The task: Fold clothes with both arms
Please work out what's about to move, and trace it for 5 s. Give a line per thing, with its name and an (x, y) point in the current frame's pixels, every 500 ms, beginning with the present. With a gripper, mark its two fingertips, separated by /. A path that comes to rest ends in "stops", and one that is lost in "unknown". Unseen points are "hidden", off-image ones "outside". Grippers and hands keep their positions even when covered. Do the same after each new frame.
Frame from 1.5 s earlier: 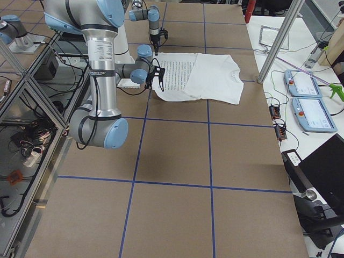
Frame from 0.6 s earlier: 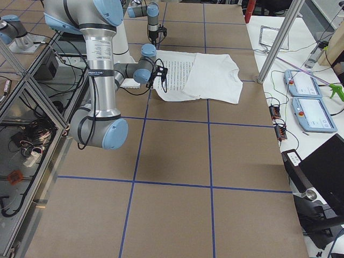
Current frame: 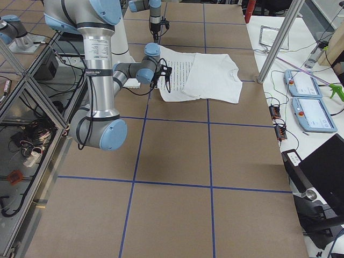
white T-shirt with black print: (199, 76) (203, 75) (207, 74) (211, 74) (214, 75) (216, 76) stops
robot's left gripper: (155, 47)/(155, 48) (161, 44)/(161, 45) (174, 38)/(174, 38) (194, 33)/(194, 33) (210, 39)/(210, 39) (222, 45)/(222, 46) (226, 47)/(227, 47) (230, 48)/(230, 48) stops
robot's right gripper: (156, 87)/(155, 87) (162, 86)/(162, 86) (172, 79)/(172, 80) (193, 75)/(193, 75) (214, 79)/(214, 79) (224, 82)/(224, 83) (229, 86)/(229, 86) (231, 87)/(231, 87) (232, 83)/(232, 83) stops

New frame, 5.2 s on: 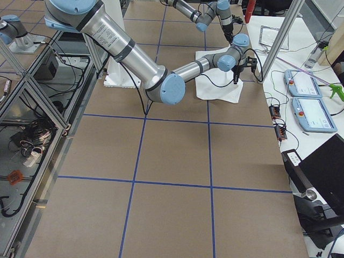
white T-shirt with black print: (218, 77) (218, 77) (218, 77) (218, 77) (218, 77) (218, 77) (211, 84) (204, 92) (191, 98) (173, 103) (166, 104)
robot's left gripper: (231, 47)/(231, 47) (229, 44)/(234, 47) (228, 42)/(233, 45) (227, 41)/(232, 44) (228, 41)/(233, 44) (228, 41)/(233, 44) (228, 40)/(233, 43) (228, 40)/(233, 43) (226, 39)/(231, 41) stops
robot's right gripper: (235, 83)/(235, 84) (234, 77)/(233, 87) (216, 84)/(215, 95) (202, 90)/(202, 100) (200, 91)/(200, 99) (200, 96)/(200, 96) (197, 98)/(197, 98) (185, 104)/(185, 104) (160, 103)/(160, 103) (135, 101)/(135, 101) (123, 95)/(123, 95)

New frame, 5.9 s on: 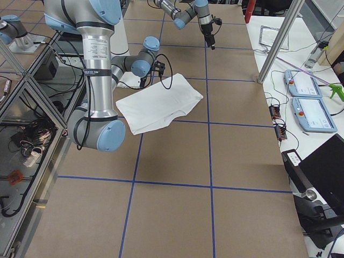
white T-shirt with black print: (159, 104) (159, 104) (159, 104) (159, 104) (159, 104) (162, 101) (166, 97) (175, 92) (187, 85) (195, 83) (198, 84)
robot's left gripper: (210, 47)/(213, 50) (187, 63)/(191, 66) (175, 71)/(180, 75) (175, 74)/(179, 77) (176, 75)/(179, 78) (177, 77)/(178, 78) (183, 75)/(183, 75) (197, 66)/(197, 66) (212, 61)/(212, 61) (222, 64)/(223, 65) (227, 68)/(227, 68)
robot's right gripper: (143, 77)/(141, 88) (163, 65)/(161, 77) (168, 63)/(165, 75) (169, 63)/(166, 75) (169, 63)/(166, 76) (169, 64)/(166, 76) (170, 64)/(167, 77) (171, 65)/(167, 77) (172, 63)/(169, 75) stops

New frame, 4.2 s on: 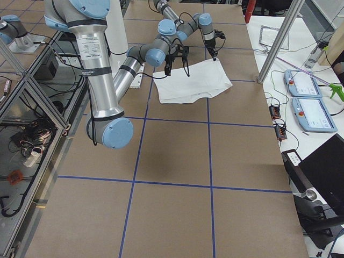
white T-shirt with black print: (192, 83) (197, 84) (199, 84) stops
robot's left gripper: (217, 62)/(217, 62) (224, 66)/(225, 66) (228, 68)/(228, 68) (228, 69)/(229, 69) (228, 63)/(232, 67) (220, 55)/(223, 58) (209, 47)/(211, 50) (199, 45)/(201, 48) (195, 46)/(197, 49) (193, 44)/(195, 47) (192, 44)/(194, 47)
robot's right gripper: (172, 63)/(169, 75) (172, 63)/(169, 75) (173, 62)/(170, 74) (173, 62)/(170, 74) (175, 62)/(173, 75) (178, 67)/(176, 78) (177, 74)/(176, 84) (177, 79)/(177, 87) (172, 84)/(173, 92) (170, 87)/(170, 95) (169, 88)/(170, 95)

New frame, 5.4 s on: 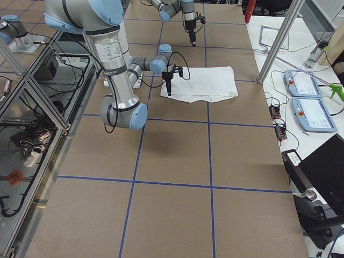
robot's right gripper: (169, 89)/(170, 96) (169, 91)/(170, 98) (170, 95)/(170, 102) (168, 98)/(170, 106) (169, 96)/(171, 104) (165, 91)/(168, 99) (164, 91)/(167, 98) (164, 92)/(167, 100) (165, 94)/(168, 101) (168, 101)/(171, 108) (170, 101)/(174, 109)

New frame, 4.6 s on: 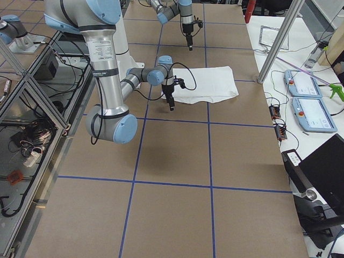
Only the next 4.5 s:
robot's right gripper: (168, 103)/(172, 110) (170, 100)/(174, 107) (177, 90)/(181, 97) (180, 88)/(184, 95) (183, 90)/(187, 96) (183, 92)/(187, 98) (184, 93)/(188, 100) (185, 95)/(189, 102) (187, 101)/(191, 108) (188, 101)/(193, 107)

